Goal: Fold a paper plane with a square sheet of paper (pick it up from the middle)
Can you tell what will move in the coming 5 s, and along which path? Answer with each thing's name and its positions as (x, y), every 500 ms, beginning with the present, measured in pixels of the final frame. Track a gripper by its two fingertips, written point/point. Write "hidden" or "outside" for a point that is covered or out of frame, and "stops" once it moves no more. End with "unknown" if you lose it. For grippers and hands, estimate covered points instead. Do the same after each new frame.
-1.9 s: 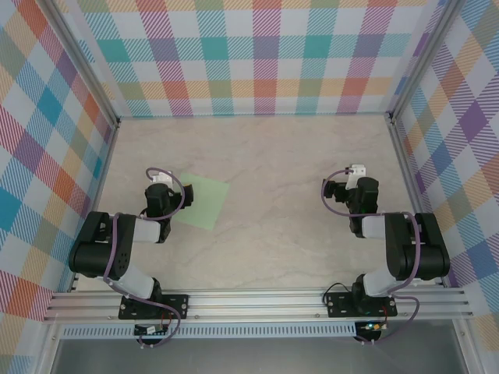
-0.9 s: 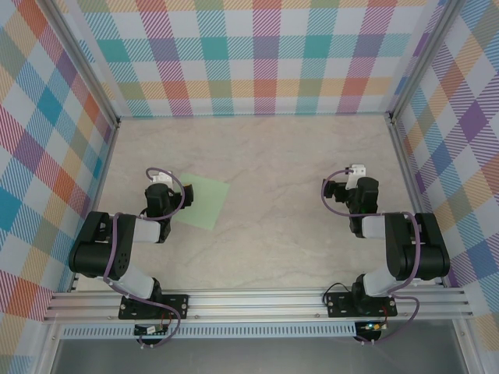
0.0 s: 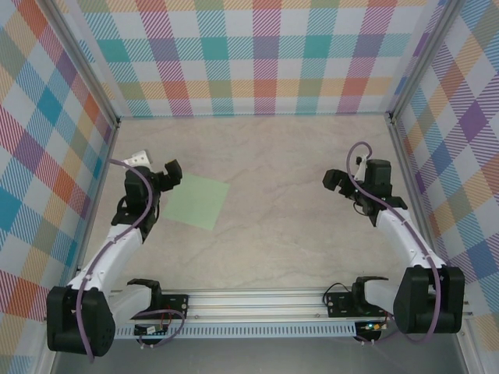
light green square paper: (196, 201) (196, 201) (196, 201) (204, 200) (209, 201) (210, 201) (242, 209) (249, 211) (249, 211) (254, 212) (262, 215)
robot's left gripper: (145, 172)/(172, 163) (176, 212)/(198, 200) (187, 219)/(209, 208) (199, 216)/(222, 207) (209, 216)/(234, 209) (218, 205)/(242, 198) (252, 215)/(274, 207) (228, 201)/(252, 190) (189, 214)/(211, 200) (190, 216)/(213, 205) (183, 220)/(207, 209)
robot's right gripper: (328, 177)/(351, 185) (311, 198)/(325, 209) (306, 207)/(319, 217) (304, 211)/(317, 222) (301, 216)/(314, 227) (299, 218)/(313, 229) (299, 220)/(315, 233) (280, 215)/(296, 224) (247, 223)/(262, 229) (261, 225)/(276, 229) (268, 227)/(283, 231)

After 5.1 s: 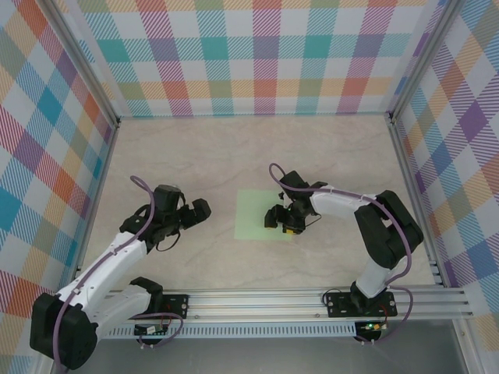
robot's left gripper: (181, 220)/(205, 209) (182, 218)/(206, 206) (186, 216)/(210, 205) (188, 222)/(211, 211) (189, 222)/(213, 212) stops
robot's right gripper: (269, 227)/(284, 231) (271, 225)/(288, 229) (270, 220)/(288, 225) (259, 214)/(282, 216) (251, 211)/(277, 213) (254, 215)/(277, 217) (256, 215)/(274, 216) (252, 213)/(278, 214) (254, 215)/(275, 216) (252, 213)/(273, 215) (249, 216)/(275, 216)

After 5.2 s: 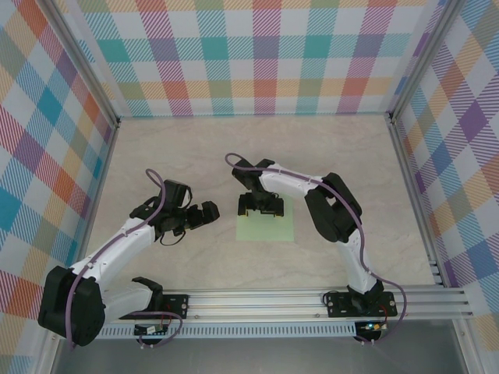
robot's left gripper: (192, 224)/(215, 214) (192, 224)/(216, 215) (192, 225)/(216, 215) (191, 225)/(215, 215) (197, 225)/(219, 215) (209, 223)/(228, 214) (232, 216)/(246, 208) (249, 216)/(257, 211) (259, 215)/(261, 215) (265, 209)/(265, 209) (266, 208)/(266, 208)
robot's right gripper: (249, 218)/(275, 219) (252, 218)/(270, 219) (254, 216)/(265, 216) (251, 210)/(259, 210) (257, 216)/(267, 221) (264, 215)/(280, 222) (262, 213)/(279, 222) (264, 218)/(281, 227) (265, 216)/(281, 227) (271, 211)/(283, 223) (271, 209)/(281, 220)

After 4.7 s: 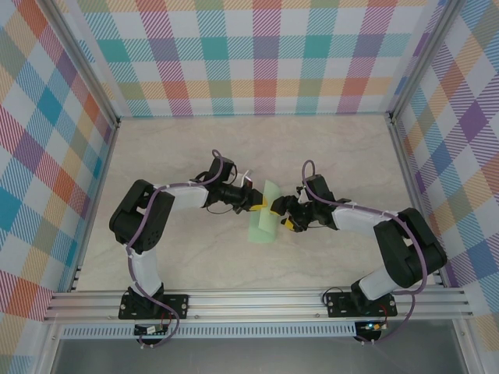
robot's left gripper: (267, 205)/(267, 205) (263, 211)/(263, 211) (260, 214)/(261, 213) (238, 203)/(247, 199) (228, 207)/(239, 202) (226, 207)/(237, 202) (226, 207)/(236, 202) (226, 208)/(237, 203) (229, 210)/(239, 206) (245, 209)/(245, 209) (252, 207)/(252, 207)

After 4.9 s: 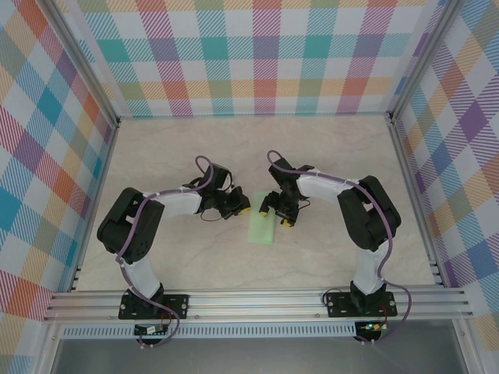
robot's right gripper: (265, 216)/(282, 224) (265, 216)/(282, 224) (263, 215)/(281, 223) (268, 205)/(272, 207) (266, 215)/(266, 215) (268, 222)/(268, 222) (269, 224)/(269, 224) (270, 230)/(270, 230) (270, 232)/(270, 232) (269, 238)/(269, 238) (271, 241)/(271, 241)

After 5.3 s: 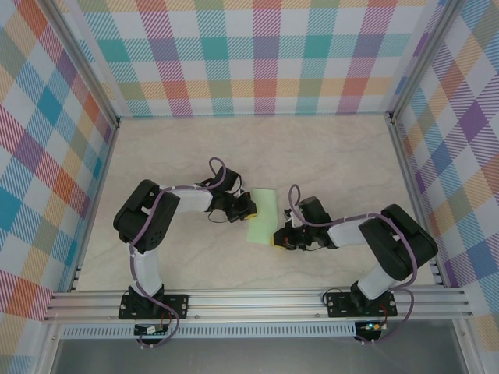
robot's right gripper: (271, 243)/(271, 243) (272, 218)/(272, 218) (273, 221)/(273, 221) (271, 210)/(271, 210) (273, 211)/(273, 211) (273, 203)/(273, 203) (274, 203)/(274, 203) (275, 199)/(275, 199) (276, 193)/(276, 193) stops

